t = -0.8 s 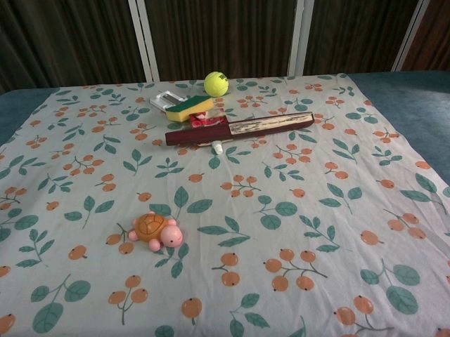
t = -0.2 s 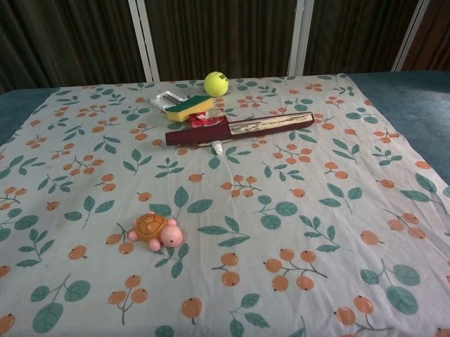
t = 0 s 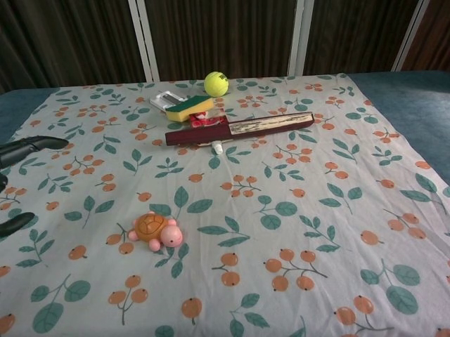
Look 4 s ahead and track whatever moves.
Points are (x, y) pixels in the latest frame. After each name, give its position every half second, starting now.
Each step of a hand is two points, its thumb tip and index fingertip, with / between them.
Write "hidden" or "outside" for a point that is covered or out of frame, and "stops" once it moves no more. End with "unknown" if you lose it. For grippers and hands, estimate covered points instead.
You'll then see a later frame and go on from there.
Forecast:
pink and orange toy turtle: (155, 231) (155, 231) (155, 231) (150, 215) (148, 220) (149, 223) (144, 217) (146, 219) (148, 224)
five-fingered robot hand: (33, 215)/(67, 143) (103, 241)/(140, 180) (133, 248)/(165, 207) (141, 224)/(158, 202) (139, 227)/(164, 198) (136, 229)/(160, 202) (136, 217)/(146, 204) (138, 220)/(156, 197) (67, 204)/(91, 163)

